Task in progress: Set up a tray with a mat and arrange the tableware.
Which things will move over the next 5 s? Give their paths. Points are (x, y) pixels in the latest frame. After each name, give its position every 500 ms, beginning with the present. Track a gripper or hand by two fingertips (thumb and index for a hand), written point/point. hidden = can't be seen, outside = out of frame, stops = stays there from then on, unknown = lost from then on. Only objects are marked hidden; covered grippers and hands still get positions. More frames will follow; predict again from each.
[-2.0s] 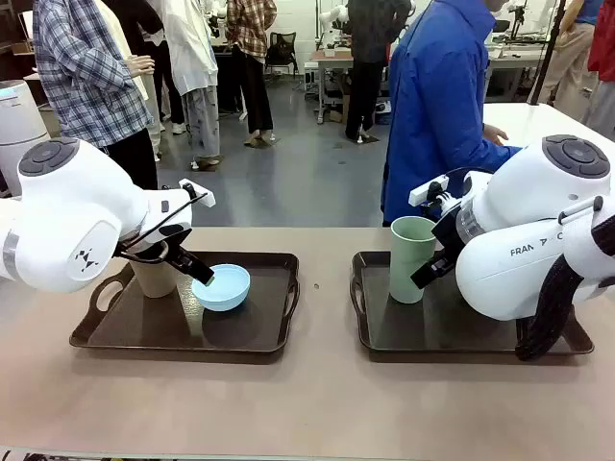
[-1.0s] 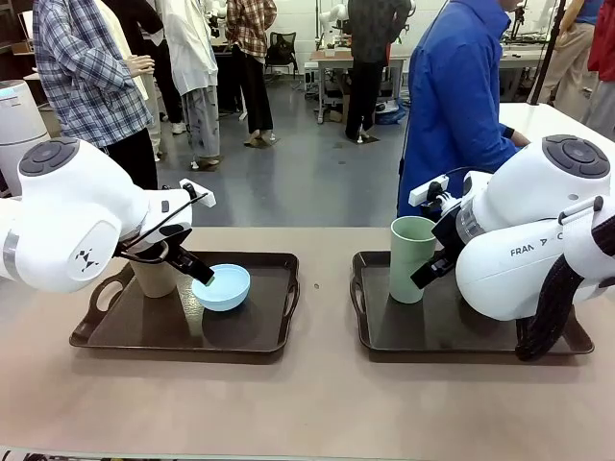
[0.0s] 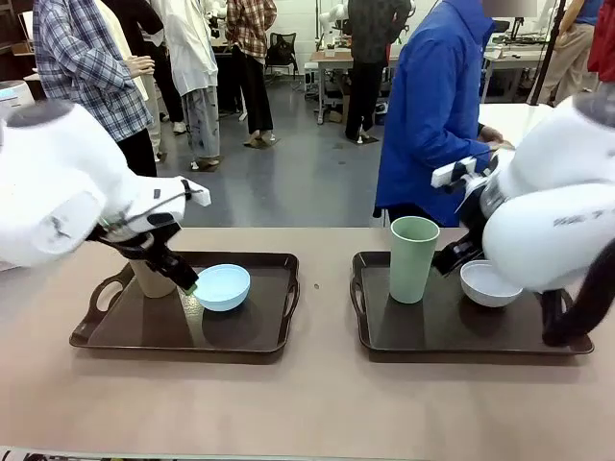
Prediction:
beige cloth mat: hidden (505, 160) (493, 169) (428, 173) (348, 174) (291, 174) (264, 178) (221, 183) (217, 185) (224, 184) (212, 189)
hand on the left: (508, 146)/(514, 154) (503, 154)/(504, 163) (477, 161)/(476, 170) (407, 162)/(404, 170) (326, 159)/(318, 165) (289, 152)/(280, 158) (261, 152)/(252, 159) (206, 161)/(198, 169) (191, 168)/(183, 173) (193, 169)/(184, 174) (180, 174)/(169, 180)
hand on the right: (495, 143)/(504, 141) (503, 143)/(515, 146) (493, 149)/(505, 158) (446, 157)/(451, 165) (373, 164)/(378, 174) (303, 172)/(305, 181) (274, 180)/(275, 189) (242, 186)/(245, 196) (246, 182)/(253, 192) (255, 177)/(263, 187) (245, 181)/(254, 192)
robot's left gripper: (194, 291)/(164, 268) (151, 252)/(113, 239) (98, 228)/(79, 246) (43, 217)/(43, 253) (35, 229)/(30, 267) stops
robot's right gripper: (473, 255)/(436, 274) (549, 246)/(501, 259) (610, 264)/(585, 242) outside outside stops

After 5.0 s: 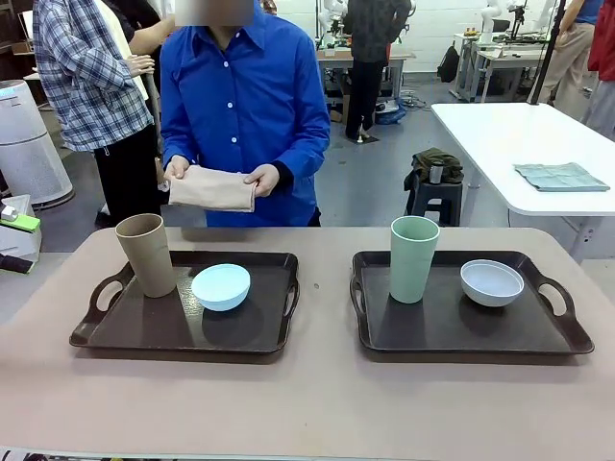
beige cloth mat: (212, 189) (207, 192) (204, 193) (209, 184) (214, 175) (223, 181) (234, 197) (232, 198) (229, 197) (226, 195) (224, 196)
hand on the left: (180, 174)/(169, 180) (174, 176)/(163, 182) (171, 178)/(161, 184) (178, 175)/(168, 181) (184, 171)/(175, 179) (200, 166)/(195, 175) (223, 158)/(223, 171) (219, 157)/(217, 169) (217, 155)/(216, 167) (218, 158)/(214, 169) (213, 163)/(209, 172)
hand on the right: (245, 181)/(254, 192) (239, 182)/(249, 194) (234, 180)/(245, 193) (237, 166)/(245, 181) (240, 152)/(244, 168) (236, 151)/(241, 166) (228, 158)/(235, 171) (223, 158)/(230, 167) (223, 159)/(227, 167) (227, 161)/(225, 170) (228, 164)/(226, 172)
robot's left gripper: (36, 230)/(31, 268) (36, 230)/(31, 268) (35, 228)/(30, 263) (19, 206)/(18, 210) (28, 214)/(25, 201) (45, 238)/(39, 215) (42, 233)/(36, 209) (76, 225)/(82, 195) (77, 244)/(99, 218) (101, 238)/(120, 215) (102, 238)/(121, 216)
robot's right gripper: outside outside outside (606, 233)/(579, 205) (471, 176)/(422, 162) (412, 185)/(355, 176) (416, 176)/(358, 167) (354, 196)/(299, 193) (307, 242)/(256, 245) (281, 257)/(233, 261) (278, 255)/(230, 258)

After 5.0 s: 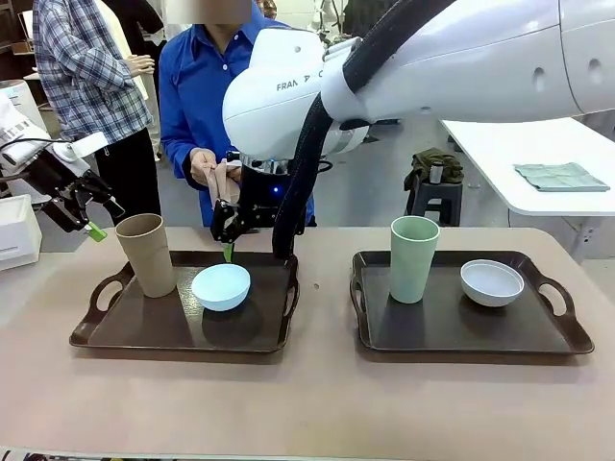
tall tan cup: (147, 255) (147, 255) (147, 255) (147, 255) (147, 255) (150, 255) (152, 254) (153, 254) (154, 255) (151, 254) (141, 243)
light blue bowl: (221, 287) (221, 287) (221, 287) (221, 287) (221, 287) (221, 287) (221, 287) (222, 287) (224, 287) (228, 285) (224, 275)
beige cloth mat: (224, 196) (210, 197) (200, 186) (198, 170) (192, 155) (197, 146) (213, 155) (227, 161) (232, 165) (213, 168) (230, 178)
hand on the left: (213, 163)/(209, 172) (182, 167)/(172, 172) (154, 161)/(145, 167) (140, 140)/(147, 151) (134, 101)/(142, 113) (169, 63)/(173, 77) (207, 92)/(206, 102) (211, 107)/(209, 115) (209, 114)/(204, 120) (217, 111)/(205, 116) (230, 120)/(222, 124)
hand on the right: (228, 164)/(226, 172) outside outside outside outside outside (231, 108)/(221, 112) outside outside (231, 113)/(223, 119) (248, 121)/(240, 125)
robot's left gripper: (102, 238)/(121, 216) (100, 243)/(122, 226) (92, 248)/(119, 229) (102, 263)/(128, 237) (116, 262)/(138, 234) (131, 263)/(151, 235) (144, 267)/(164, 240) (163, 259)/(166, 256) (157, 264)/(168, 250) (147, 267)/(166, 244) (139, 258)/(159, 235)
robot's right gripper: (278, 255)/(230, 258) (275, 263)/(228, 267) (273, 279)/(227, 283) (263, 275)/(218, 278) (278, 277)/(234, 280) (277, 276)/(234, 277) (278, 279)/(235, 279) (259, 288)/(250, 288) (255, 287)/(252, 288) (256, 285)/(254, 285) (252, 278)/(250, 278)

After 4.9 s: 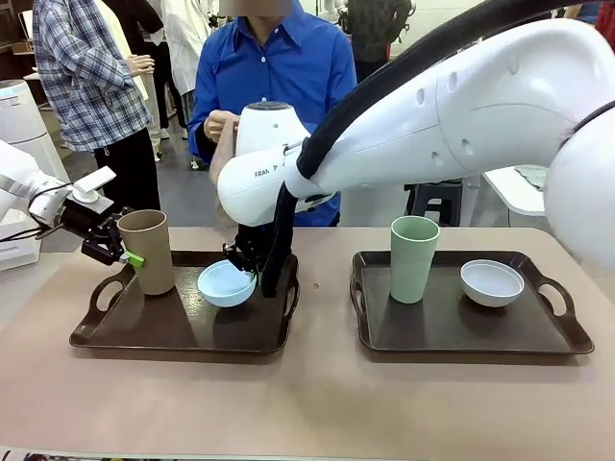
tall tan cup: (148, 251) (114, 213) (97, 193) stops
light blue bowl: (227, 283) (214, 241) (219, 219) stops
beige cloth mat: (231, 178) (225, 180) (216, 171) (206, 136) (198, 161) (192, 229) (188, 285) (188, 296) (189, 307) (188, 315) (187, 317)
hand on the left: (236, 119)/(228, 123) (204, 122)/(200, 130) (146, 115)/(149, 126) (109, 62)/(116, 77) (88, 99)/(92, 114) (72, 203)/(67, 215) (67, 281)/(55, 291) (103, 258)/(94, 269) (139, 236)/(133, 247) (147, 228)/(149, 236) outside
hand on the right: (242, 117)/(234, 121) (272, 135)/(266, 142) (301, 128)/(295, 135) outside outside outside (283, 292)/(282, 304) (293, 270)/(292, 281) (303, 247)/(302, 259) (310, 235)/(304, 248) (317, 220)/(311, 231)
robot's left gripper: (143, 263)/(162, 240) (112, 229)/(136, 203) (88, 210)/(116, 180) stops
robot's right gripper: (255, 282)/(253, 282) (240, 244)/(237, 244) (257, 216)/(255, 216) stops

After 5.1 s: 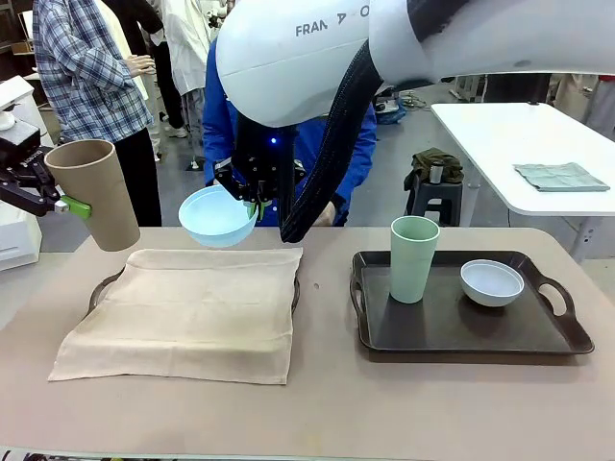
tall tan cup: (95, 194) (102, 201) (122, 223) (135, 237) (146, 248) (150, 252) (153, 254) (159, 261) stops
light blue bowl: (218, 216) (222, 225) (226, 248) (233, 263) (237, 271) (238, 273) (243, 281) (240, 289) stops
hand on the left: outside outside (205, 223)/(198, 231) (204, 227)/(198, 234) (208, 229)/(202, 235) outside outside outside outside (448, 222)/(453, 228) (531, 183)/(525, 190)
hand on the right: (318, 216)/(313, 227) (348, 225)/(354, 232) (332, 227)/(338, 234) outside outside (351, 223)/(358, 228) (374, 219)/(379, 224) (381, 205)/(386, 212) outside (446, 181)/(456, 182) (493, 157)/(506, 153)
robot's left gripper: (90, 212)/(117, 182) (96, 219)/(123, 190) (120, 240)/(144, 215) (129, 250)/(152, 226) (142, 265)/(165, 238) (145, 268)/(167, 241) (147, 269)/(169, 242) (152, 276)/(174, 250) (152, 276)/(175, 249) (146, 285)/(169, 260) (120, 285)/(142, 263)
robot's right gripper: (256, 216)/(253, 216) (259, 226)/(256, 226) (259, 252)/(257, 252) (264, 264)/(262, 264) (267, 273)/(265, 273) (266, 272)/(264, 273) (271, 279)/(269, 279) (274, 287)/(259, 288) (278, 284)/(255, 287) (286, 259)/(249, 263) (299, 254)/(260, 259)

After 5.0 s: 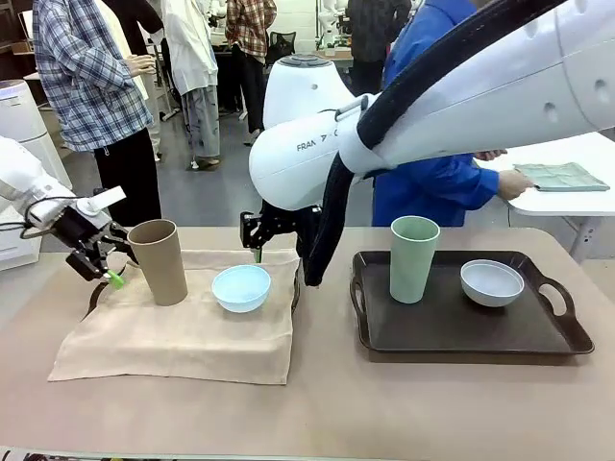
teal folded cloth mat: (561, 177) (561, 177) (561, 176) (552, 160) (534, 142) (528, 150) (526, 157) (487, 162) (439, 167) (402, 174) (413, 182)
hand on the left: (531, 183)/(525, 190) (560, 184)/(561, 190) (573, 181)/(578, 189) (568, 162)/(573, 172) (553, 138)/(557, 151) (533, 143)/(534, 156) (511, 149)/(508, 163) (466, 154)/(461, 169) (414, 158)/(407, 171) (374, 162)/(365, 174) (386, 167)/(376, 181)
hand on the right: (493, 157)/(506, 153) (516, 154)/(529, 151) (535, 154)/(548, 153) (536, 141)/(550, 139) (523, 124)/(539, 123) (520, 133)/(536, 133) (520, 140)/(534, 143) (488, 146)/(502, 151) (451, 155)/(464, 162) (424, 164)/(435, 172) (437, 174)/(450, 181)
robot's left gripper: (120, 285)/(142, 263) (106, 264)/(110, 241) (101, 259)/(89, 235) (105, 222)/(89, 204) (105, 225)/(89, 207) (105, 226)/(89, 207) (122, 213)/(91, 199) (122, 221)/(86, 213) (85, 155)/(82, 178) (45, 144)/(62, 181) (37, 159)/(55, 194)
robot's right gripper: (299, 254)/(260, 259) (333, 245)/(291, 250) (356, 225)/(310, 231) (361, 237)/(315, 243) (360, 235)/(314, 241) (360, 235)/(314, 241) (374, 236)/(328, 240) (439, 218)/(392, 207) (504, 222)/(463, 197) (538, 216)/(509, 186) (563, 210)/(535, 178)

